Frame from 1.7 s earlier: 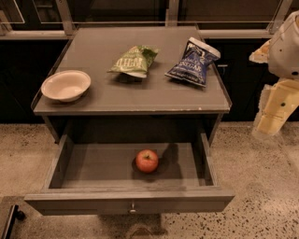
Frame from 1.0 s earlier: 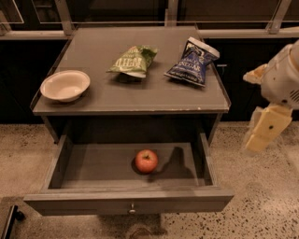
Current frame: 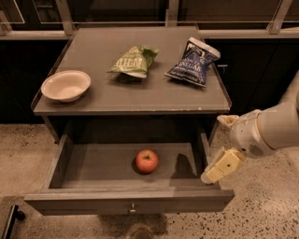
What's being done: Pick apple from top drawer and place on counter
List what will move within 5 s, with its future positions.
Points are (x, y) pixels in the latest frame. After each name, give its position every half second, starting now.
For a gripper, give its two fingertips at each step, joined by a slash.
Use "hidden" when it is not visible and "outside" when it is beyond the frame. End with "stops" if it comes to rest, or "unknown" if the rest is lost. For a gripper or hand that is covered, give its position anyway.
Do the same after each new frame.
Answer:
robot gripper: (205, 180)/(218, 118) (195, 188)/(209, 130) (187, 193)/(202, 139) (180, 197)/(196, 146) (171, 194)/(187, 146) (161, 187)/(176, 141) (154, 179)/(170, 137) (149, 172)/(164, 133) (146, 174)/(162, 134) (144, 177)/(161, 136) (141, 178)/(159, 136)

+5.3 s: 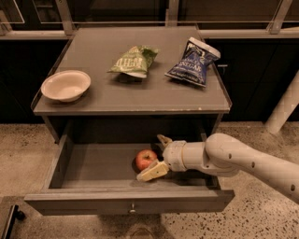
red apple: (147, 161) (147, 161) (147, 161) (145, 161) (143, 162) (143, 160) (143, 158) (144, 147) (140, 131) (132, 116) (123, 101)
robot gripper: (139, 178)/(158, 136) (134, 180)/(154, 138) (130, 182)/(149, 141) (130, 176)/(144, 145) (129, 171)/(139, 149) (131, 168)/(140, 148) (131, 166)/(141, 146) (130, 158)/(141, 135) (127, 145)/(137, 119) (119, 130)/(129, 103) (112, 116)/(121, 89)

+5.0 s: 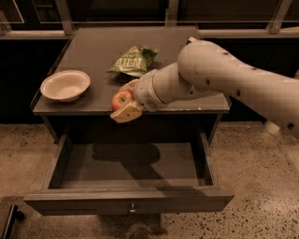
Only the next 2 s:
red apple: (123, 101) (116, 88) (113, 80) stops
robot gripper: (112, 116)/(121, 89) (105, 101)/(113, 76) (101, 93)/(111, 69) (102, 94)/(112, 67) (100, 97)/(113, 66)

